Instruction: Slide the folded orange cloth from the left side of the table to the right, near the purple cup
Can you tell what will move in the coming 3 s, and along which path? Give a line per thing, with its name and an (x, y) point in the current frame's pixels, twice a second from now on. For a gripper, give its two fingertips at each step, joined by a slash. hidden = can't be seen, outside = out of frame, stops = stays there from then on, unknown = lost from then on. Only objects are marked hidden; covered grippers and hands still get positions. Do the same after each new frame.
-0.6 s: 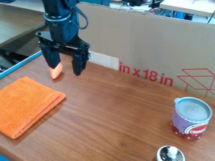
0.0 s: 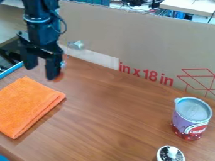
folded orange cloth: (19, 105) (19, 105) (19, 105) (28, 108) (43, 112) (83, 124) (107, 134)
black robot gripper: (30, 69)/(51, 80) (15, 80)/(29, 91) (0, 92)/(7, 103) (10, 103)/(23, 113) (27, 109)/(41, 119) (66, 119)/(83, 130) (89, 130)/(110, 141)

